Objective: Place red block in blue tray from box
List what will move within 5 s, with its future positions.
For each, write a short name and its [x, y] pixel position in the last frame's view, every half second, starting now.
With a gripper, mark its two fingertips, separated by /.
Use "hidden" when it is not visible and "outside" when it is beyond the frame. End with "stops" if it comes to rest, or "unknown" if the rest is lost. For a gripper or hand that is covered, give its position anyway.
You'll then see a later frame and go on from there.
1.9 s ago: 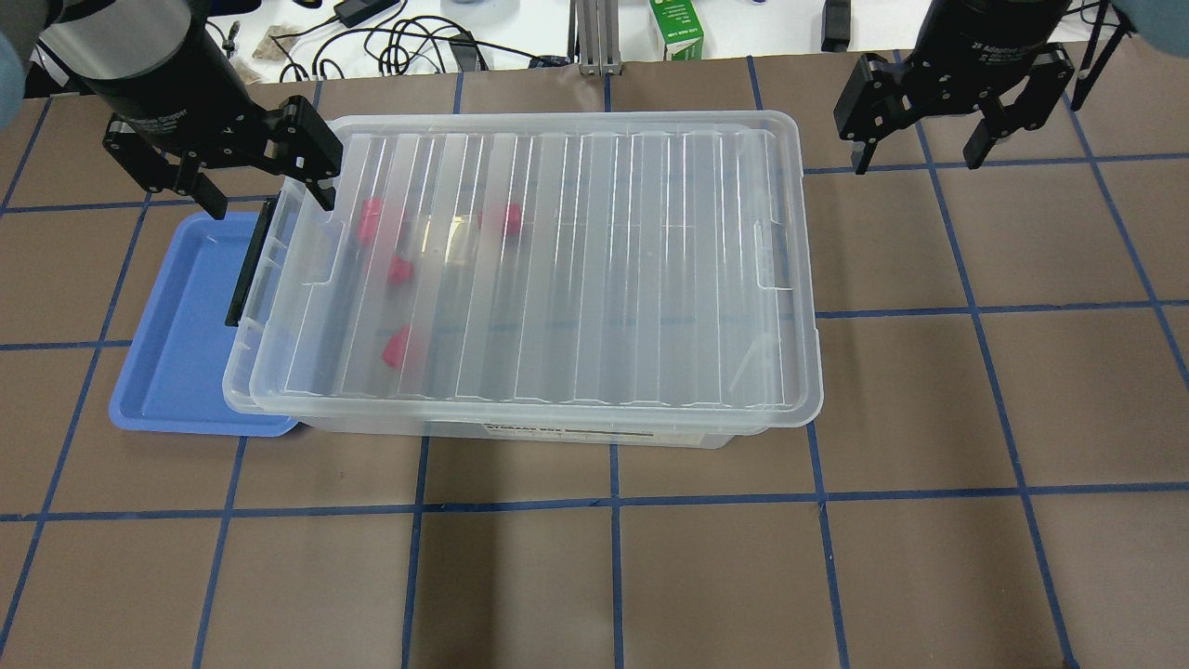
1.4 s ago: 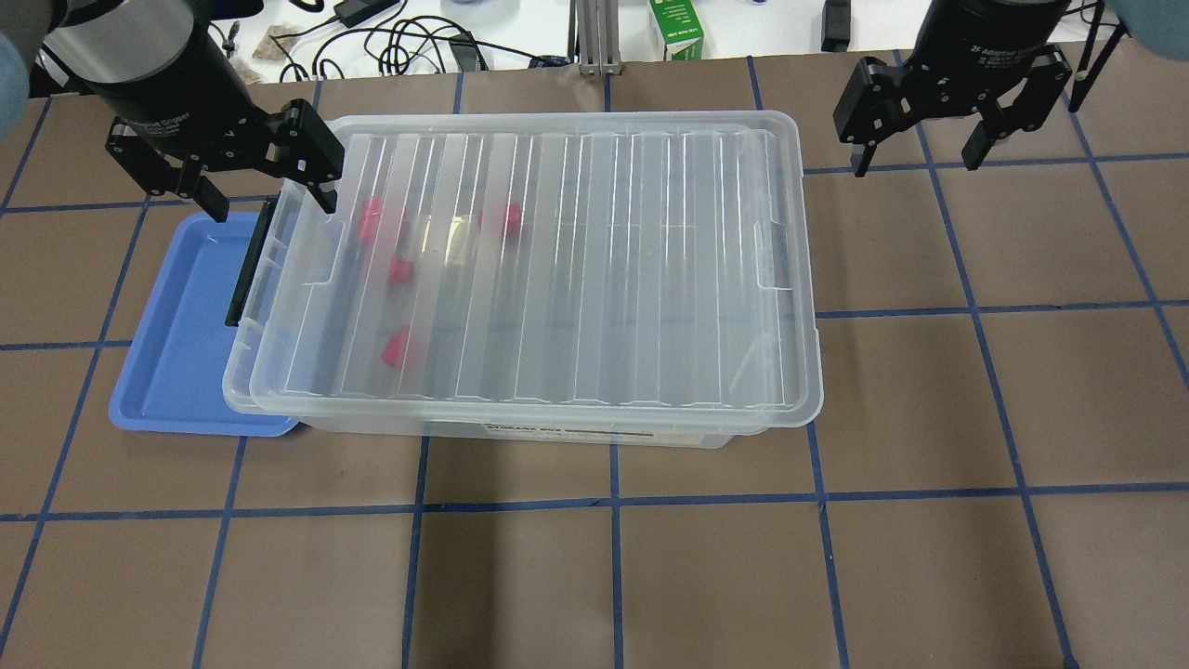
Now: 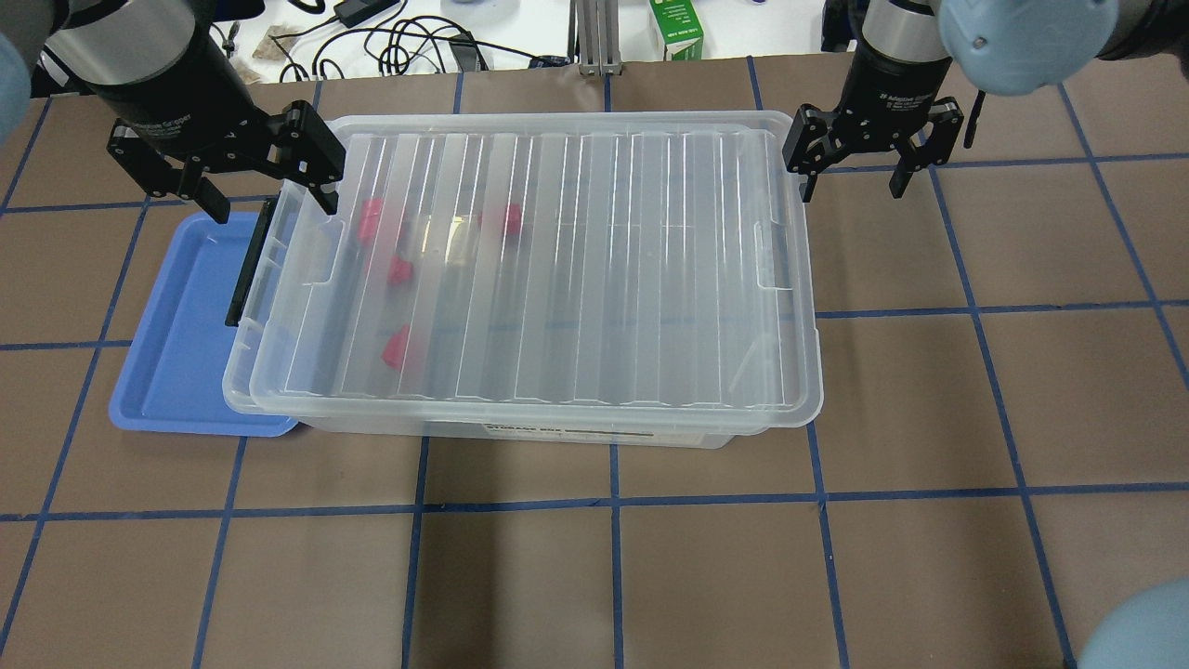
clear plastic lid: [548, 262] [549, 262] [549, 262] [550, 262] [563, 260] [595, 259] [620, 257] [647, 256] [678, 256] [697, 256] [708, 257]
right gripper: [804, 201]/[895, 197] [800, 208]/[888, 204] [795, 215]/[881, 212] [790, 223]/[873, 219] [803, 223]/[884, 218] [832, 219]/[915, 213] [855, 216]/[936, 209] [881, 215]/[961, 205] [909, 214]/[989, 201] [928, 214]/[1008, 201] [937, 214]/[1017, 201]

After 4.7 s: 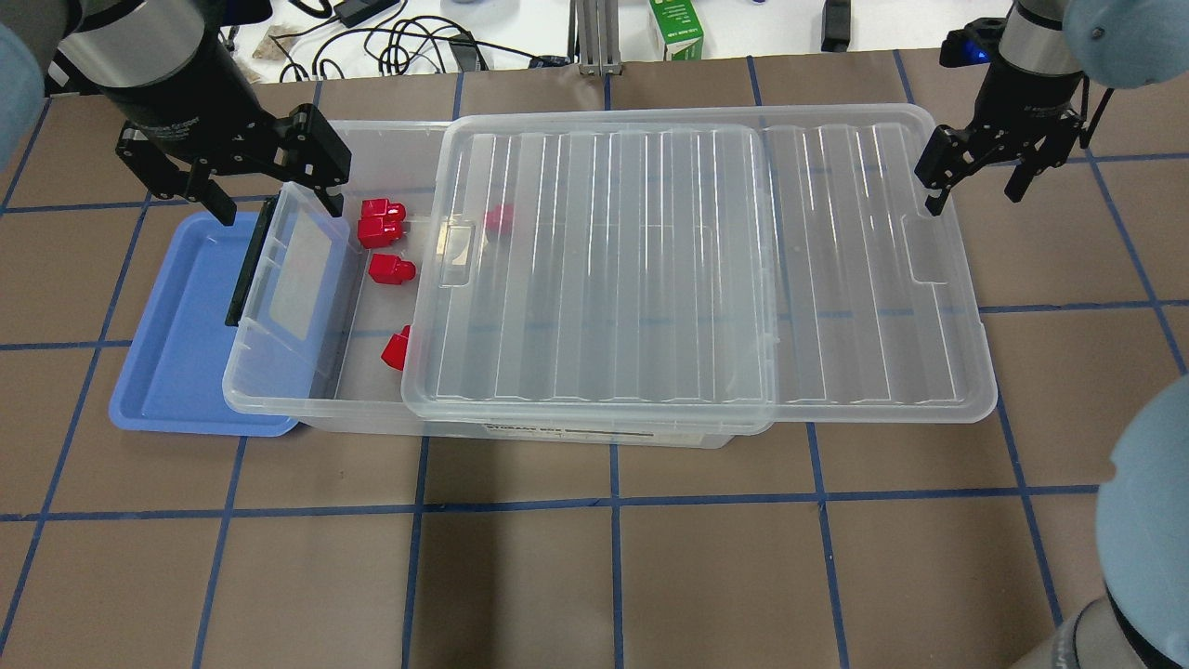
left gripper: [229, 223]/[338, 216] [230, 224]/[339, 217] [231, 226]/[340, 217] [234, 227]/[342, 218] [242, 234]/[346, 230] [271, 266]/[360, 274] [296, 308]/[377, 317] [314, 327]/[391, 333] [326, 333]/[401, 339] [335, 340]/[407, 346] [344, 348]/[413, 353]
right gripper: [934, 214]/[1014, 201] [939, 215]/[1019, 202] [943, 216]/[1024, 202] [948, 210]/[1030, 196] [962, 192]/[1050, 179] [985, 168]/[1090, 160] [946, 167]/[1056, 162] [922, 170]/[1032, 164] stops

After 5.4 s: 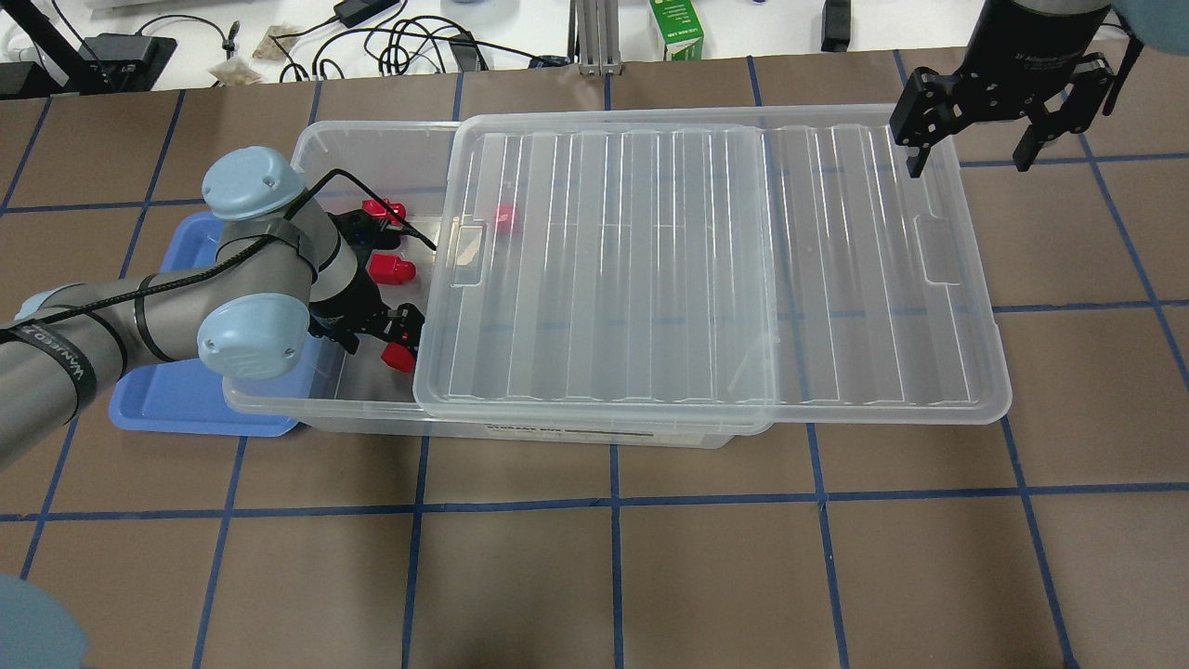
red block: [401, 349] [401, 349] [397, 349] [388, 332] [357, 294] [293, 286] [228, 277] [193, 281] [209, 306] [217, 320] [217, 320]
left gripper: [351, 351]/[416, 355] [359, 363]/[415, 363] [374, 364]/[408, 366] [369, 351]/[398, 353] [339, 313]/[368, 317] [272, 307]/[300, 309] [206, 301]/[232, 301] [165, 302]/[194, 300] [169, 314]/[208, 314] [155, 314]/[207, 314] [118, 278]/[177, 282]
right gripper: [914, 177]/[1022, 171] [912, 181]/[1019, 175] [908, 197]/[1014, 189] [906, 195]/[1012, 187] [905, 193]/[1011, 185] [908, 189]/[1012, 183] [910, 186]/[1013, 180] [930, 189]/[1030, 183] [978, 204]/[1073, 197] [1002, 228]/[1092, 222] [992, 249]/[1081, 243]

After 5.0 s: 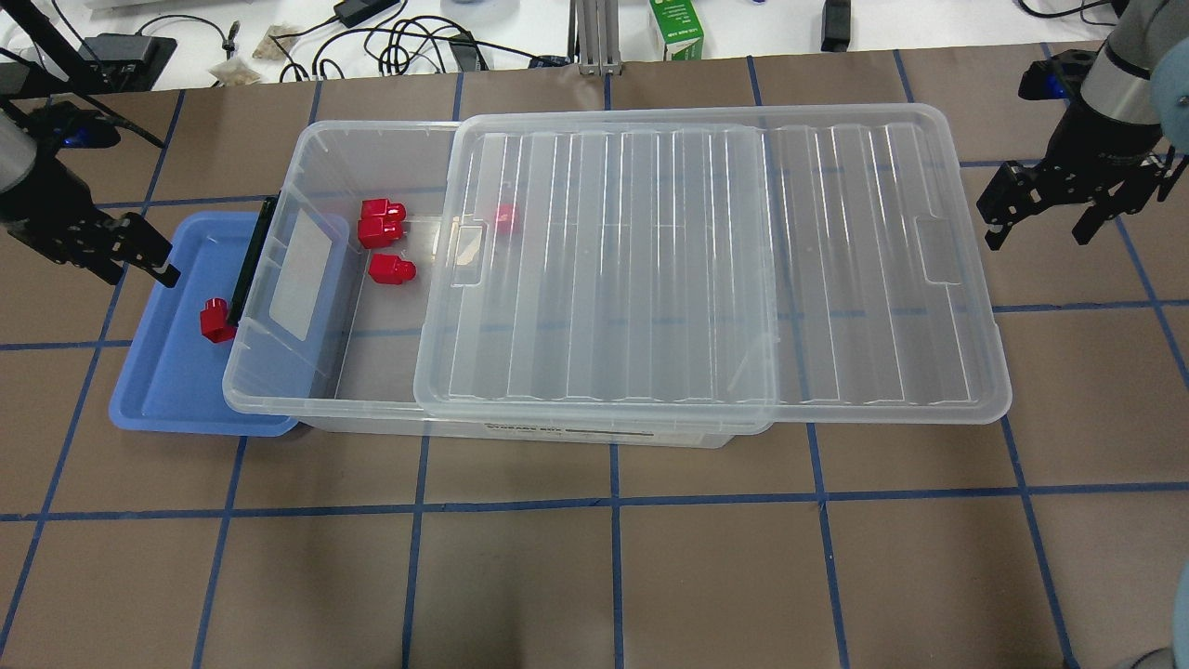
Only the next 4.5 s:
clear plastic lid: [717, 258] [717, 258] [674, 258] [626, 258] [594, 259] [570, 261] [549, 262] [543, 262] stops
left gripper: [115, 281]/[173, 284] [176, 237]/[252, 236] [200, 229]/[289, 227] [220, 224]/[321, 222] [224, 221]/[328, 219] [219, 218]/[324, 216] [216, 215]/[322, 213] [218, 212]/[324, 210] stops
right gripper: [992, 249]/[1081, 243] [982, 249]/[1068, 243] [938, 249]/[1023, 245] [890, 249]/[974, 247] [859, 252]/[942, 249] [835, 255]/[918, 252] [816, 252]/[901, 248] [820, 218]/[910, 214] [824, 184]/[920, 179] [827, 165]/[925, 160]

